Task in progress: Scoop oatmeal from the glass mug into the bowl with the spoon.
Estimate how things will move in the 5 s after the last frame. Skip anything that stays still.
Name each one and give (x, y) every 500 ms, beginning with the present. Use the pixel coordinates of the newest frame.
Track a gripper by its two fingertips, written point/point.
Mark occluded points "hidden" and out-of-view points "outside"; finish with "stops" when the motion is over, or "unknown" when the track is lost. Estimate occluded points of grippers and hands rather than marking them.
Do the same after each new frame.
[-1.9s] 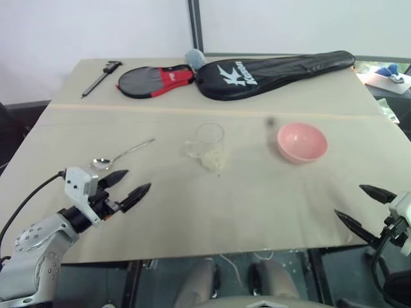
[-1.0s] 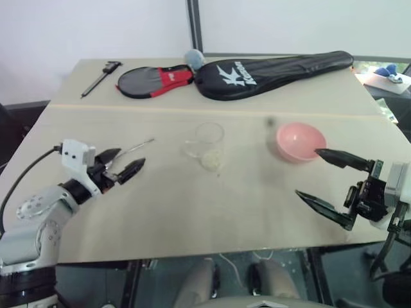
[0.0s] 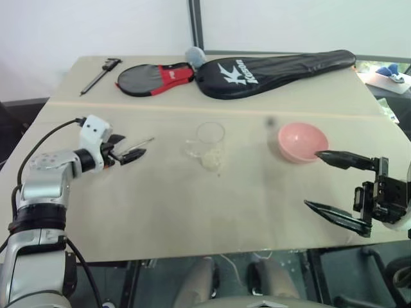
metal spoon: (119, 155) (119, 155) (123, 155) (135, 112) (181, 73) (201, 67) (210, 72) (220, 70) (255, 68) (290, 66) (295, 69)
left gripper: (125, 137)/(146, 150) (124, 145)/(142, 158) (128, 150)/(133, 154) (137, 110)/(139, 113) (181, 70)/(184, 74) (203, 63)/(206, 66) (208, 67)/(212, 74) (199, 63)/(209, 86) (184, 97)/(199, 116) (169, 131)/(190, 147) (174, 137)/(194, 149)
right gripper: (304, 201)/(315, 153) (315, 209)/(326, 162) (310, 201)/(324, 158) (286, 155)/(309, 122) (231, 77)/(242, 65) (209, 54)/(214, 49) (215, 49)/(214, 45) (234, 47)/(234, 43) (275, 46)/(275, 42) (316, 45)/(316, 41) (321, 50)/(322, 46)

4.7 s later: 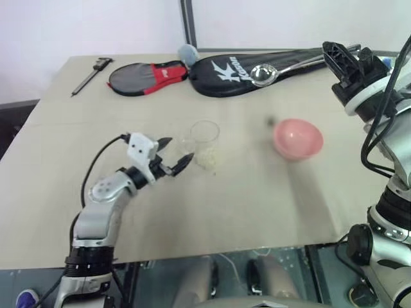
metal spoon: (297, 67) (295, 71) (292, 75) (285, 79) (258, 89) (253, 95) (248, 101) (247, 106) (260, 105) (257, 105) (251, 107)
glass mug with oatmeal: (209, 147) (209, 147) (209, 147) (211, 142) (214, 120) (221, 117) (228, 113) (234, 110) (241, 114) (240, 112) (238, 111)
left gripper: (172, 138)/(194, 153) (176, 137)/(195, 147) (181, 135)/(195, 141) (190, 131)/(194, 133) (191, 110)/(195, 112) (198, 107)/(202, 109) (204, 103)/(208, 105) (211, 99)/(214, 102) (220, 101)/(224, 104) (218, 99)/(222, 101) (215, 98)/(219, 100)
right gripper: (324, 47)/(324, 42) (320, 52)/(320, 48) (316, 57)/(317, 53) (307, 61)/(308, 56) (272, 67)/(273, 63) (261, 75)/(262, 71) (252, 83)/(253, 80) (248, 89)/(250, 86) (268, 88)/(270, 84) (264, 87)/(266, 83) (256, 89)/(258, 86)

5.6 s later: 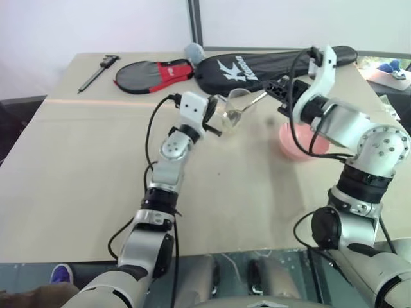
metal spoon: (252, 103) (285, 95) (316, 102) (330, 108) (331, 111) (332, 114) (309, 98) (272, 97) (237, 112) (203, 115) (191, 117)
glass mug with oatmeal: (236, 110) (247, 112) (262, 116) (263, 116) (255, 113) (247, 110) (246, 108) (246, 106) (228, 114) (196, 125) (184, 128)
left gripper: (213, 96)/(217, 99) (225, 96)/(229, 99) (242, 98)/(245, 101) (244, 98)/(247, 101) (236, 96)/(239, 99) (227, 93)/(231, 96) (225, 93)/(229, 95) (224, 92)/(228, 94) (207, 102)/(210, 105) (174, 115)/(178, 117) (163, 124)/(170, 124)
right gripper: (263, 87)/(265, 82) (297, 82)/(299, 78) (335, 91)/(336, 87) (350, 99)/(351, 95) (346, 101)/(348, 97) (342, 103)/(345, 99) (327, 84)/(329, 80) (286, 81)/(288, 78) (258, 115)/(267, 105) (266, 160)/(288, 135) (289, 181)/(311, 155)

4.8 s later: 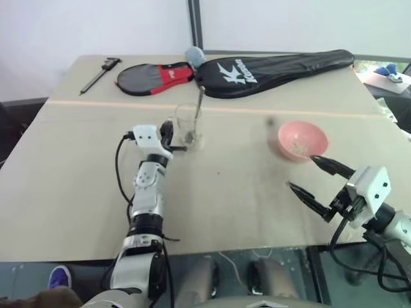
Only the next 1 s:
metal spoon: (196, 118) (183, 116) (193, 126)
glass mug with oatmeal: (187, 127) (179, 128) (186, 130)
left gripper: (167, 121)/(171, 122) (157, 129)/(168, 128) (149, 133)/(175, 132)
right gripper: (288, 182)/(310, 157) (290, 180)/(313, 153) (291, 173)/(314, 146)

